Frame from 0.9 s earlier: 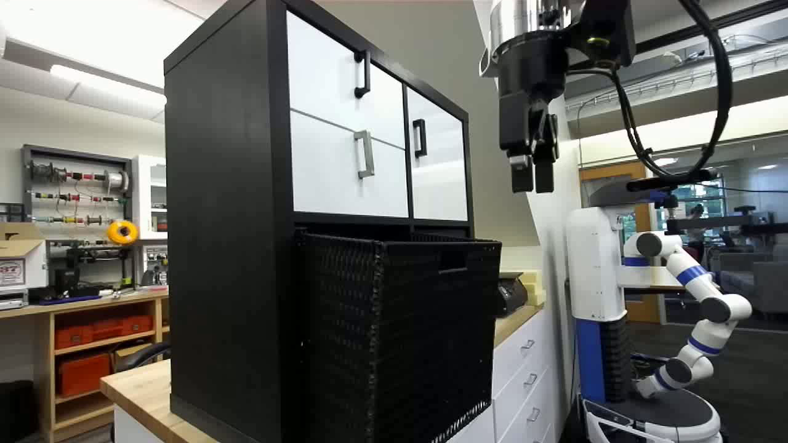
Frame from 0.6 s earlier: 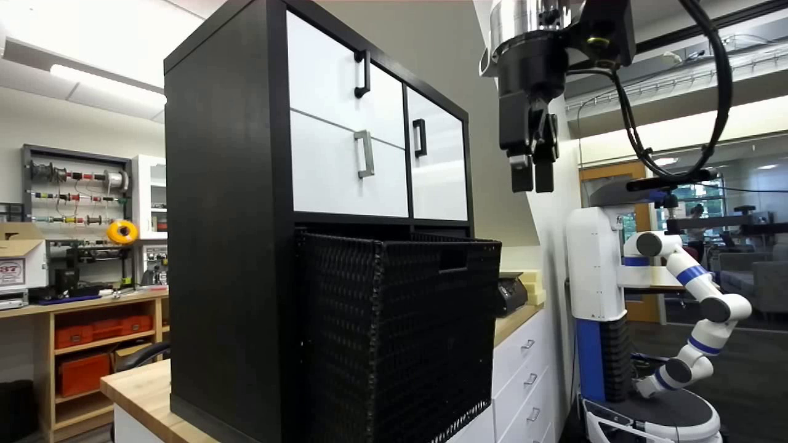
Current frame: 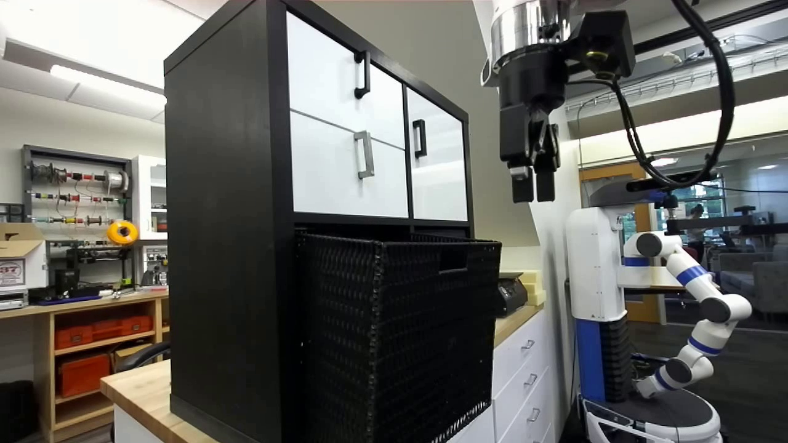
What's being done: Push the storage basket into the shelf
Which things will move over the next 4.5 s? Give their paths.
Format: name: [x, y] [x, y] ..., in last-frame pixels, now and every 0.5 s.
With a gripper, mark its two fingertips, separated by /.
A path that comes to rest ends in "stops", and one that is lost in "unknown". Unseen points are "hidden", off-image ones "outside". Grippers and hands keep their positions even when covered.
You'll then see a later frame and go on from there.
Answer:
black woven storage basket: [384, 337] [384, 337] [384, 337] [384, 337] [382, 336] [362, 329] [344, 328] [332, 326] stops
robot gripper: [523, 201]/[545, 201] [521, 248]/[549, 241] [507, 283]/[539, 273] [482, 285]/[512, 288] [451, 310]/[480, 310] [422, 306]/[449, 302] [397, 304]/[424, 300] [380, 304]/[406, 299] stops

